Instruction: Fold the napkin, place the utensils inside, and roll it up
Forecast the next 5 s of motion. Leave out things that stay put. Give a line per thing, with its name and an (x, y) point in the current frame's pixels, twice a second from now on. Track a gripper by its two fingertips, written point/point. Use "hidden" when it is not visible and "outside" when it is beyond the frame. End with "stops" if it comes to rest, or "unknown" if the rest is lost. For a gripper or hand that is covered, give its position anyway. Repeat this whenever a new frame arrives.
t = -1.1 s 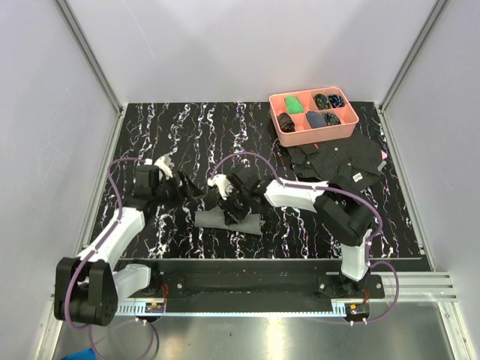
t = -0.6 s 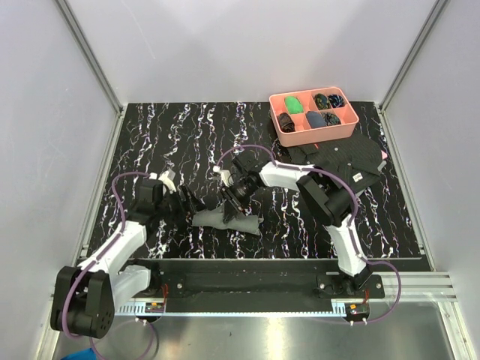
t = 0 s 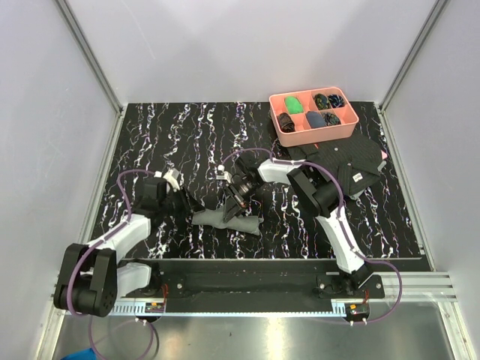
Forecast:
rolled gray napkin: (228, 220) (228, 220) (229, 220) (229, 221) (227, 219) (228, 218) (229, 222) (231, 219) (233, 216) (233, 214) (233, 212)
robot's left gripper: (200, 210)/(205, 208) (204, 211)/(204, 211) (207, 210)/(207, 210) (207, 210)/(207, 210) (201, 209)/(208, 205) (189, 207)/(204, 200) (195, 208)/(205, 203) (207, 210)/(207, 210) (208, 208)/(208, 208) (210, 204)/(210, 204) (211, 200)/(211, 200)
robot's right gripper: (225, 222)/(227, 222) (225, 215)/(231, 216) (226, 211)/(234, 203) (223, 224)/(231, 211) (223, 224)/(227, 218) (224, 221)/(226, 218) (225, 227)/(227, 227) (224, 223)/(229, 225) (228, 207)/(239, 199) (225, 220)/(234, 203) (227, 223)/(236, 206)

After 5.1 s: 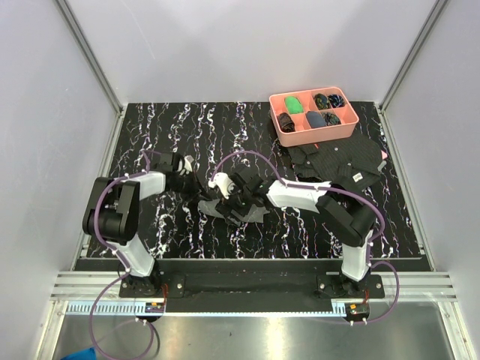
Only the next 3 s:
rolled gray napkin: (233, 211) (233, 210) (236, 207) (244, 201) (257, 191) (258, 187) (258, 185)
robot's left gripper: (211, 200)/(211, 200) (212, 195)/(212, 195) (212, 194)/(212, 194) (200, 191)/(215, 183) (180, 173)/(198, 165) (174, 184)/(194, 180) (162, 179)/(184, 178)
robot's right gripper: (227, 223)/(236, 205) (229, 217)/(240, 199) (222, 216)/(230, 199) (227, 211)/(232, 204) (247, 188)/(255, 186) (245, 180)/(264, 180) (262, 158)/(285, 153)

